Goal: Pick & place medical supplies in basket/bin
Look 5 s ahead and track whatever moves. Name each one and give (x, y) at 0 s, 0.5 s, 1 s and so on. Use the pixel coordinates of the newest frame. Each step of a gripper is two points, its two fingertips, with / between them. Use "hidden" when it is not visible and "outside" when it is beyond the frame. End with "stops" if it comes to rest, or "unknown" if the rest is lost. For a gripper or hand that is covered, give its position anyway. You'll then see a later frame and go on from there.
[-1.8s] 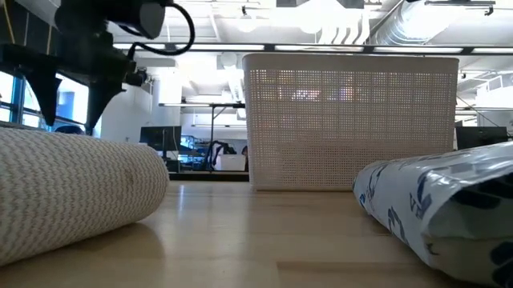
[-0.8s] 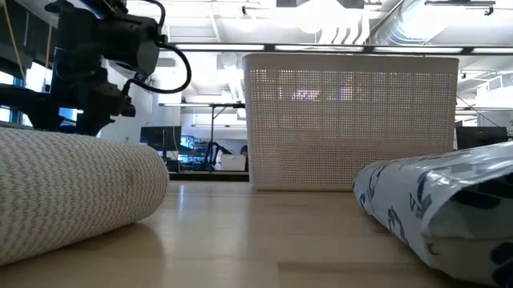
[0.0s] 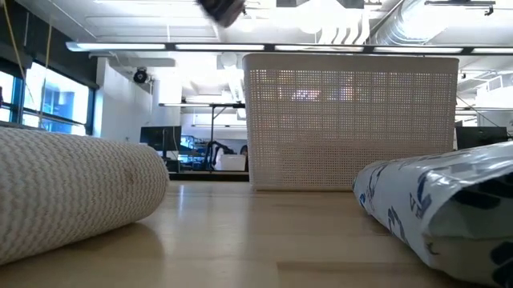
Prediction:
white perforated plastic basket: (351, 122) (351, 122) (351, 122) (349, 122) (338, 121) (334, 121) stops
small dark container: (221, 5) (254, 42) (287, 79) (285, 104) hidden hidden hidden hidden hidden hidden hidden
robot's left gripper: (221, 2)/(216, 2) (280, 35)/(277, 42) (295, 63)/(293, 70) (288, 99)/(282, 104) (278, 113)/(269, 116) (274, 124)/(264, 126) (263, 126)/(254, 129) (261, 127)/(252, 129) (262, 124)/(254, 128) (262, 109)/(252, 115) (277, 52)/(277, 52)

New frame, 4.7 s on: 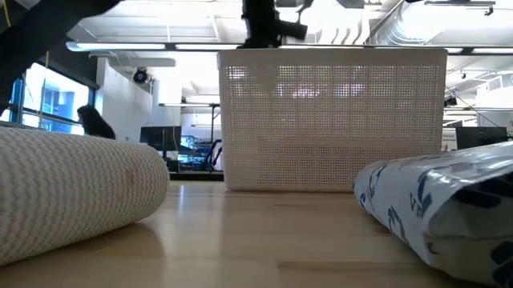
robot's left gripper: (272, 90)/(266, 96) (273, 26)/(273, 19) (244, 12)/(243, 8) (173, 17)/(170, 10) outside outside outside outside outside outside outside

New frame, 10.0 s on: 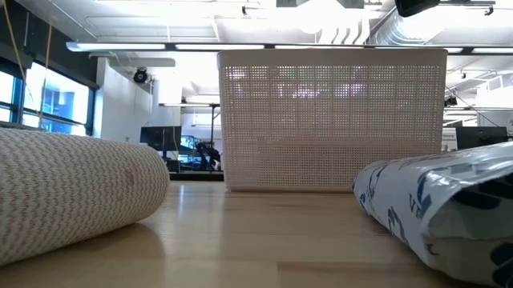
amber supplement bottle with yellow label: hidden hidden hidden hidden hidden (11, 80) (21, 70) (32, 60) (41, 49) (50, 38) (107, 20)
robot's left gripper: outside outside outside outside outside (3, 43)/outside (22, 39)/outside outside outside outside outside

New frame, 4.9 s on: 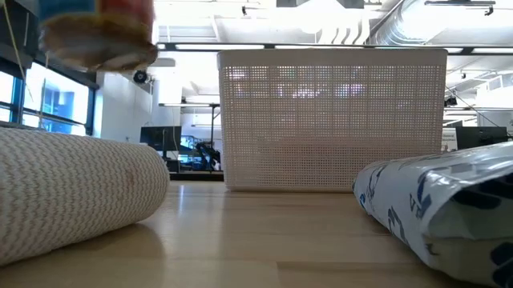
amber supplement bottle with yellow label: (96, 20) (151, 20) hidden hidden (261, 69) (261, 92) (261, 99) (260, 100) (259, 101) (263, 89) (259, 88)
robot's left gripper: outside outside outside outside (257, 37)/(259, 25) (267, 82)/(267, 72) (269, 91)/(271, 81) (261, 82)/(261, 69) (254, 90)/(255, 83) (254, 83)/(256, 78) (261, 65)/(261, 51)

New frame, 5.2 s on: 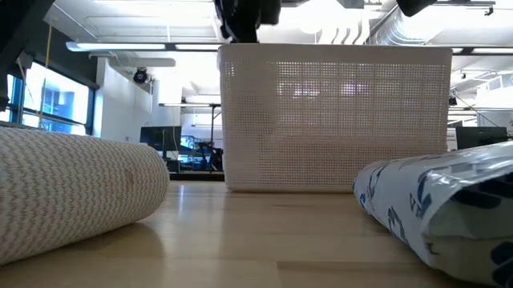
white perforated plastic basket: (335, 118) (335, 118) (334, 117) (334, 117) (334, 117) (334, 117) (334, 117) (333, 118) (325, 121) (313, 125) (309, 126)
amber supplement bottle with yellow label: (254, 93) (256, 114) (257, 126) (258, 130) (258, 130) (258, 130) (258, 130) (259, 130) (257, 132) (250, 134) (246, 135)
robot's left gripper: (259, 73)/(259, 58) (258, 112)/(259, 102) (258, 121)/(259, 108) (266, 96)/(269, 78) (275, 45)/(276, 25) outside outside outside outside (242, 9)/outside (241, 7)/outside
robot's right gripper: outside outside outside outside outside outside outside (330, 51)/(322, 59) (311, 83)/(312, 83) (281, 109)/(284, 104) (271, 105)/(274, 101)

